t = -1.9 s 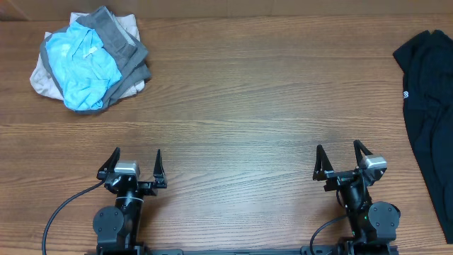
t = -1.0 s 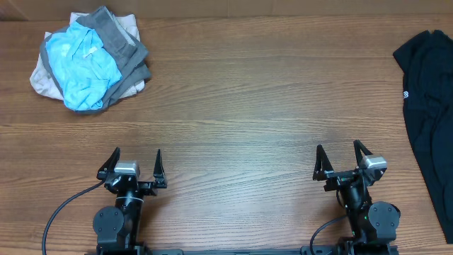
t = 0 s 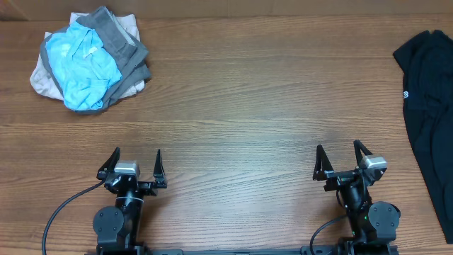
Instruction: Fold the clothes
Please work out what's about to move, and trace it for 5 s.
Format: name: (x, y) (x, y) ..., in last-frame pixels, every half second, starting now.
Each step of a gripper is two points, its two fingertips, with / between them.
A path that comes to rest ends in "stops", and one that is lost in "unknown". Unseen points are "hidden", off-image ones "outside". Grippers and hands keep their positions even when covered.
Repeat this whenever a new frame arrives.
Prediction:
robot's right gripper: (318, 146)/(354, 141) (318, 146)/(354, 141) (303, 155)/(329, 143) (319, 154)/(345, 135) (390, 59)/(431, 81) (411, 70)/(448, 88) (439, 100)/outside (431, 103)/outside (433, 110)/(452, 124) (443, 120)/(444, 121) (445, 96)/(445, 96)

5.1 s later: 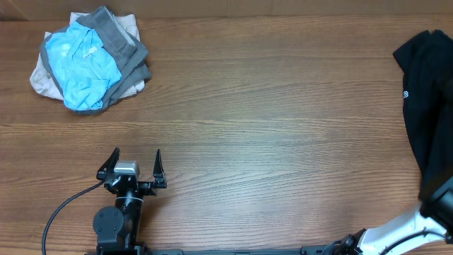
black t-shirt: (433, 113) (405, 117) (303, 117) (292, 112) stops
robot's right gripper: (449, 84)/(449, 84) (377, 33)/(377, 33) (219, 80)/(223, 79) (243, 67)/(278, 68) (330, 70)/(365, 86) (375, 97)/(399, 124) (383, 111)/(404, 139) (328, 99)/(352, 120) (269, 113)/(298, 124) (223, 122)/(253, 121) (227, 142)/(257, 142)

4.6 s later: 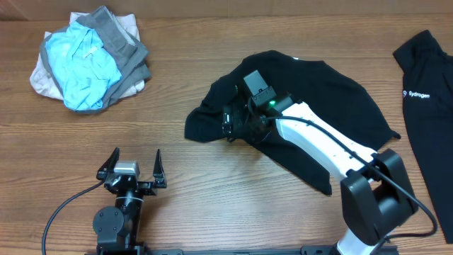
black t-shirt: (292, 112) (292, 112) (292, 112) (297, 112) (306, 113) (306, 138) stops
robot's right gripper: (225, 124)/(255, 123) (228, 144)/(258, 145) (228, 135)/(258, 136) (252, 132)/(252, 132) (276, 120)/(277, 120) (293, 127)/(334, 141) (283, 155)/(321, 169) (298, 171)/(329, 194) (296, 182)/(321, 204) (296, 188)/(308, 199) (306, 199)/(306, 199)

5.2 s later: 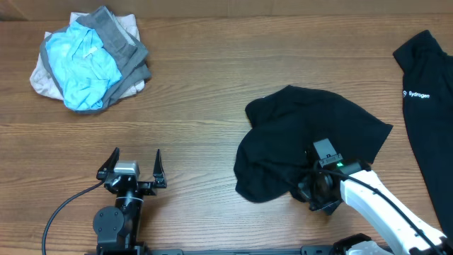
black t-shirt: (306, 138) (306, 139) (307, 140) (315, 149) (340, 164) (350, 175) (344, 177) stops
robot's left gripper: (119, 150)/(157, 150) (119, 150)/(157, 150) (119, 150)/(157, 150) (152, 152)/(177, 156) (177, 162)/(196, 174) (180, 164)/(197, 175) (192, 170)/(207, 183) (164, 138)/(194, 141) (233, 132)/(265, 140) (257, 142)/(284, 147) (272, 144)/(301, 153)
robot's right gripper: (309, 201)/(310, 201) (350, 170)/(350, 170) (395, 138)/(395, 138) (406, 132)/(406, 132) outside outside (434, 113)/(434, 114) (431, 117)/(432, 117) (431, 120)/(431, 120) stops

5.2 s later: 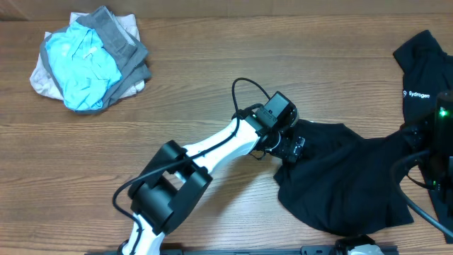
black t-shirt: (344, 177) (343, 176) (327, 165) (267, 133) (240, 134) (224, 134) stops
robot's left gripper: (272, 146)/(301, 154) (285, 150)/(292, 151) (255, 132)/(255, 132) (162, 105)/(162, 105) (117, 124)/(146, 102) (107, 148)/(141, 125) (116, 178)/(150, 158) (120, 181)/(153, 162) stops
robot's right gripper: (428, 121)/(429, 121) (427, 121)/(428, 121) (425, 122)/(425, 122) (389, 104)/(390, 104) (330, 80)/(365, 104) (323, 108)/(362, 129) (293, 149)/(324, 164) (287, 173)/(310, 188) (279, 178)/(301, 191) (281, 174)/(297, 184) (283, 175)/(295, 183)

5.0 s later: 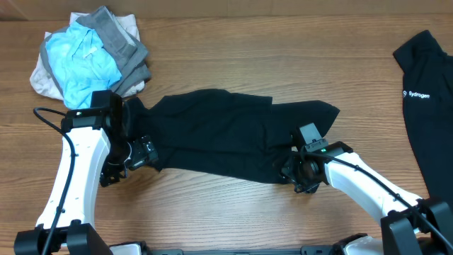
black t-shirt: (224, 134) (238, 138) (248, 139) (255, 137) (270, 136) (270, 136) (270, 136) (270, 136) (273, 135) (276, 131) (278, 126)
robot's left gripper: (120, 181)/(153, 162) (119, 181)/(153, 162) (129, 179)/(161, 163) (135, 190)/(166, 177) (150, 198)/(177, 186) (157, 198)/(183, 186) (159, 201)/(184, 190) (161, 195)/(185, 183) (176, 181)/(197, 171) (191, 176)/(191, 176) (176, 177)/(176, 177)
robot's right gripper: (283, 175)/(295, 183) (308, 185)/(308, 185) (330, 148)/(330, 148) (348, 141)/(348, 142) (358, 143)/(358, 144) (357, 144)/(357, 144) (356, 144)/(356, 144) (356, 144)/(356, 144) (355, 145)/(356, 146) (355, 146)/(356, 146) (368, 136)/(368, 136)

